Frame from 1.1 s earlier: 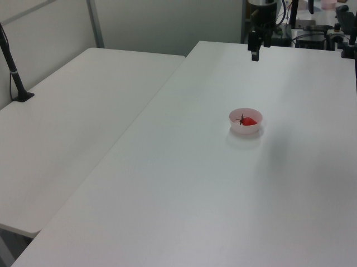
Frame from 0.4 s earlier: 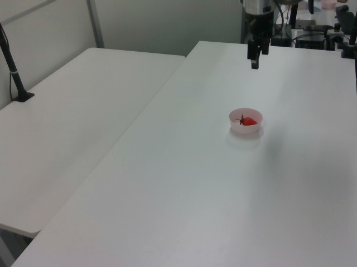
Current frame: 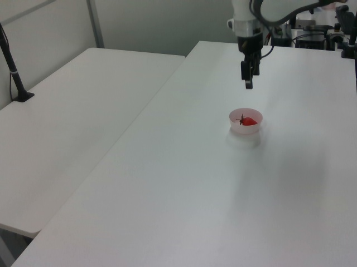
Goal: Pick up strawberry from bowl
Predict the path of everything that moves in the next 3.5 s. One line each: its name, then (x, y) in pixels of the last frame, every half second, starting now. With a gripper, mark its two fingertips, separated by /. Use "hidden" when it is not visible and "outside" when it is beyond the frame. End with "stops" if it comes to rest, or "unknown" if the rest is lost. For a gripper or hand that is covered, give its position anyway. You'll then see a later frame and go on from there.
red strawberry: (248, 121) (248, 121) (248, 121) (248, 121) (249, 110) (251, 88) (249, 90) (248, 93)
gripper: (256, 77)/(249, 89) (251, 96)/(244, 106) (253, 110)/(245, 120) (250, 119)/(243, 128) (250, 111)/(245, 117) (248, 87)/(246, 92) (247, 89)/(244, 95) (246, 85)/(241, 95)

